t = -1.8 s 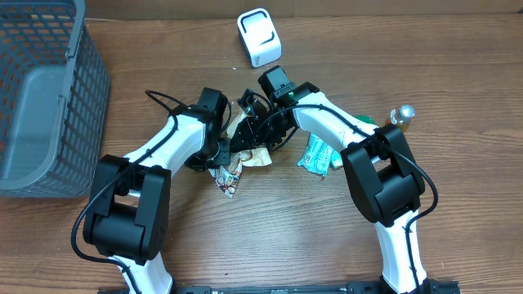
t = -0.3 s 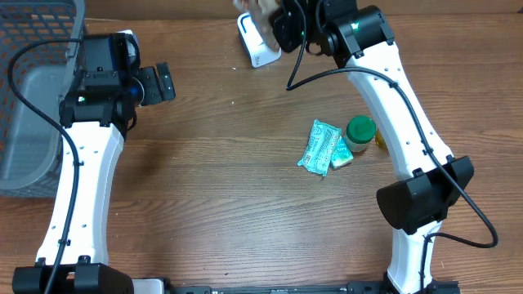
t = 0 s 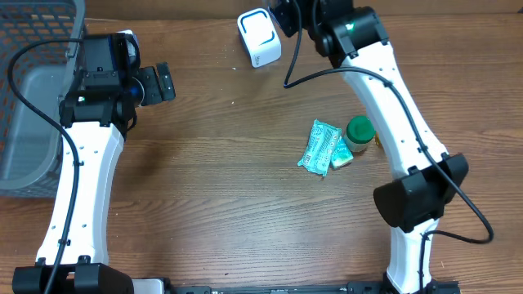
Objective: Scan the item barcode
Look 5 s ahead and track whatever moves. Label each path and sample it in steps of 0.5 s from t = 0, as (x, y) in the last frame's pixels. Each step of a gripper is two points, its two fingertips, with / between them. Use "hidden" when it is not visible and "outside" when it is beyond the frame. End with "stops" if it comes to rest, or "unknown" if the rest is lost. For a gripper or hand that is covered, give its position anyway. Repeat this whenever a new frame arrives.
beige and brown snack pouch: hidden hidden hidden (253, 16) hidden hidden (301, 119) (291, 122) stops
robot's right gripper: outside (257, 1)/(257, 1) (257, 19)/(257, 19) (250, 24)/(250, 24) (257, 30)/(257, 30) (299, 78)/(299, 78) (307, 108)/(315, 107) (310, 102)/(346, 101) (310, 96)/(347, 95) (308, 90)/(345, 89) (308, 88)/(345, 88)

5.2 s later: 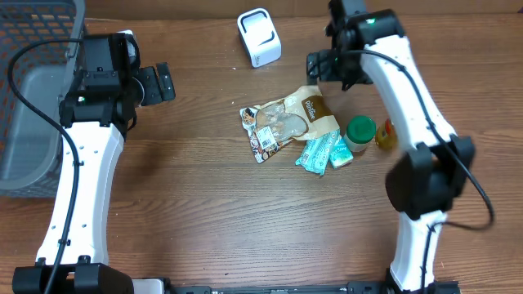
robot's right gripper: (311, 77)/(350, 77) (366, 40)/(424, 40) (447, 139)/(519, 137) (454, 199)/(521, 196) (411, 199)/(464, 196) (405, 183)/(456, 172) (408, 177)/(461, 155) (369, 164)/(410, 151) (355, 171)/(395, 161) stops

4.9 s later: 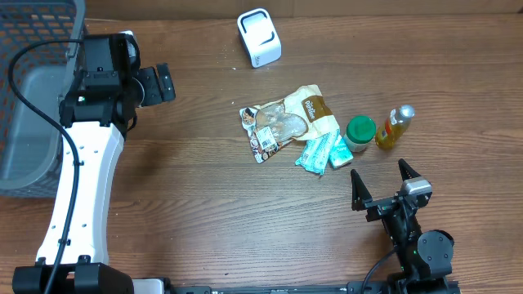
robot's left gripper: (123, 87)/(166, 78) (118, 90)/(163, 81) (146, 106)/(185, 100) (160, 146)/(196, 144) (156, 182)/(192, 179) (151, 184)/(189, 180) (141, 174)/(183, 174) (137, 171)/(180, 172) stops

